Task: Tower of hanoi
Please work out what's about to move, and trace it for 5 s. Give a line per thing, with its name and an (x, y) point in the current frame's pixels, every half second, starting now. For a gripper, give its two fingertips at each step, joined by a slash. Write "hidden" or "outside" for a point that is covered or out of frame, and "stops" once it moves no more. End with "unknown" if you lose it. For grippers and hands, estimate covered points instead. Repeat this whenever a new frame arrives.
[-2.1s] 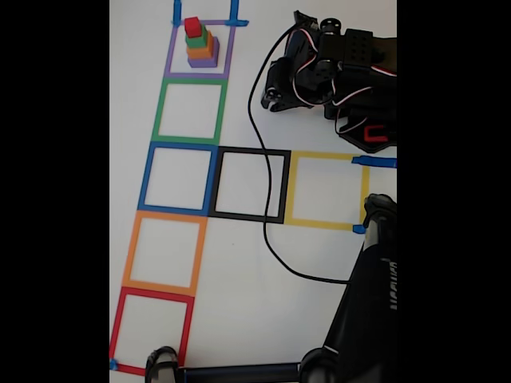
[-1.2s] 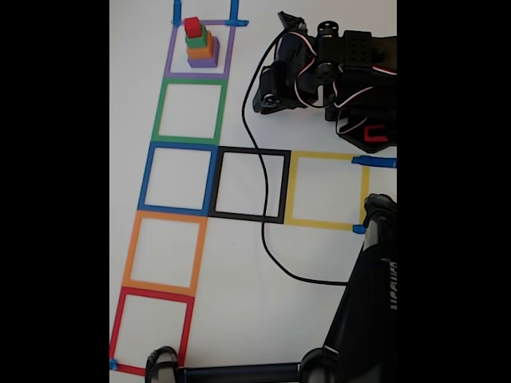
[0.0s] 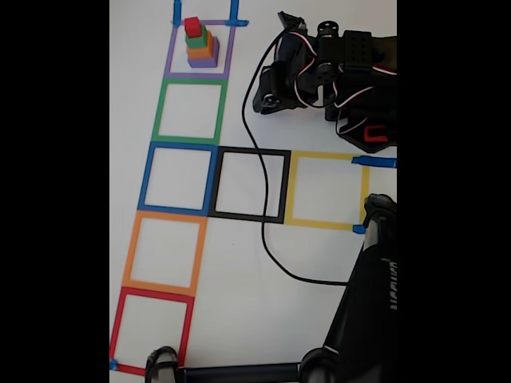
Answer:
black robot gripper: (259, 105)/(256, 111) (255, 101)/(253, 107) (237, 65)/(234, 71) (219, 23)/(215, 28) outside outside (196, 0)/(178, 32) (199, 0)/(180, 31) (205, 6)/(186, 38) (205, 15)/(188, 47) (196, 16)/(179, 48)

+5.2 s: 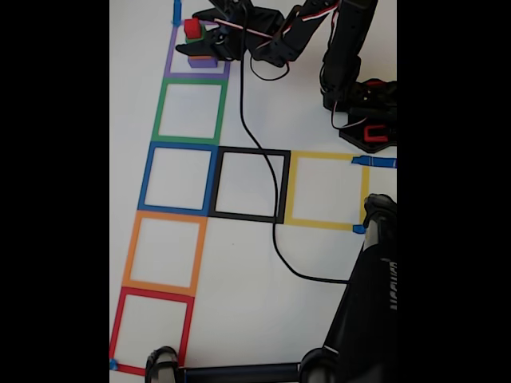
small red cube: (192, 29) (192, 29) (192, 29) (193, 26) (191, 23) (187, 20) (187, 7) (204, 7) (198, 51) (194, 74) (192, 88)
black robot gripper: (192, 16)/(176, 48) (191, 15)/(176, 43) (191, 16)/(178, 40) (193, 17)/(183, 35) (192, 15)/(183, 31) (189, 12)/(180, 28) (191, 3)/(182, 18) (208, 3)/(200, 21) (200, 43)/(193, 63) (193, 65)/(187, 85) (189, 79)/(184, 97)

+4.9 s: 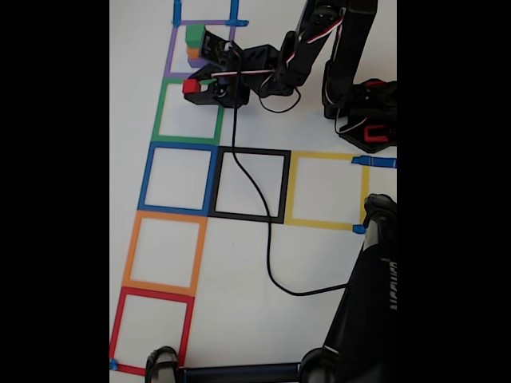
small red cube: (192, 87) (192, 90) (192, 93) (192, 95) (194, 97) (195, 98) stops
black robot gripper: (189, 78)/(184, 97) (189, 81)/(184, 99) (189, 85)/(184, 101) (189, 87)/(184, 104) (191, 89)/(186, 105) (191, 85)/(187, 100) (188, 77)/(185, 90) (185, 69)/(184, 81) (205, 23)/(202, 33) outside (219, 0)/(205, 18)

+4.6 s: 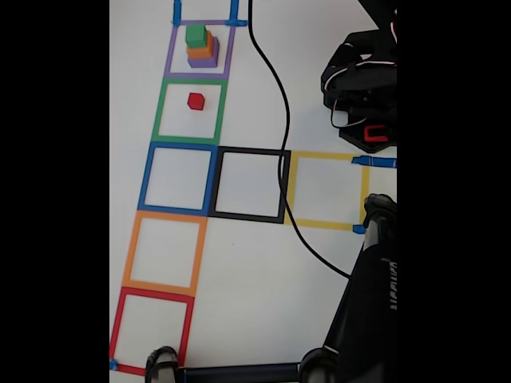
green cube: (196, 37) (196, 37) (196, 37) (196, 37) (196, 37) (196, 37) (194, 38) (192, 38) (189, 36) (188, 27) (203, 12)
black robot gripper: outside (219, 0)/(205, 18) (212, 0)/(195, 33) (209, 8)/(191, 42) (205, 15)/(187, 51) (202, 23)/(184, 61) (201, 25)/(185, 54) (200, 27)/(186, 49) (197, 26)/(183, 48) (197, 15)/(183, 40) (214, 4)/(202, 24)

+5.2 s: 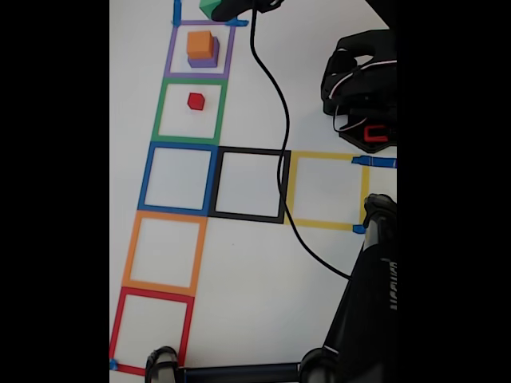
green cube: (212, 6) (220, 39) (198, 104) (185, 146) (185, 153) (186, 161) (188, 165) stops
black robot gripper: (222, 0)/(212, 17) (226, 20)/(223, 57) (201, 87)/(201, 119) (185, 131)/(188, 158) (185, 138)/(188, 166) (185, 146)/(188, 173) (184, 152)/(188, 178) (180, 153)/(186, 180) (168, 143)/(170, 160) (200, 92)/(202, 107) (220, 60)/(222, 80)

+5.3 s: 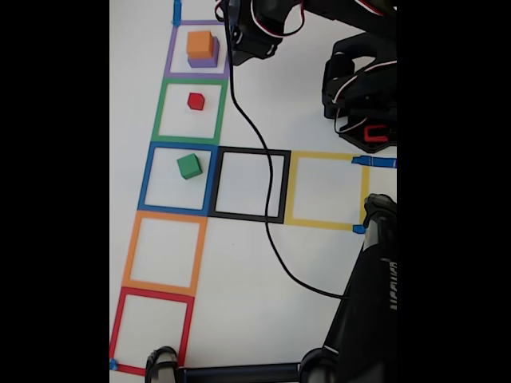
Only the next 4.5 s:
black robot gripper: (232, 41)/(235, 64) (223, 55)/(223, 81) (214, 68)/(211, 98) (204, 81)/(199, 115) (198, 86)/(193, 118) (196, 91)/(191, 120) (196, 91)/(192, 112) (196, 93)/(192, 111) (197, 89)/(195, 108) (198, 85)/(197, 105)

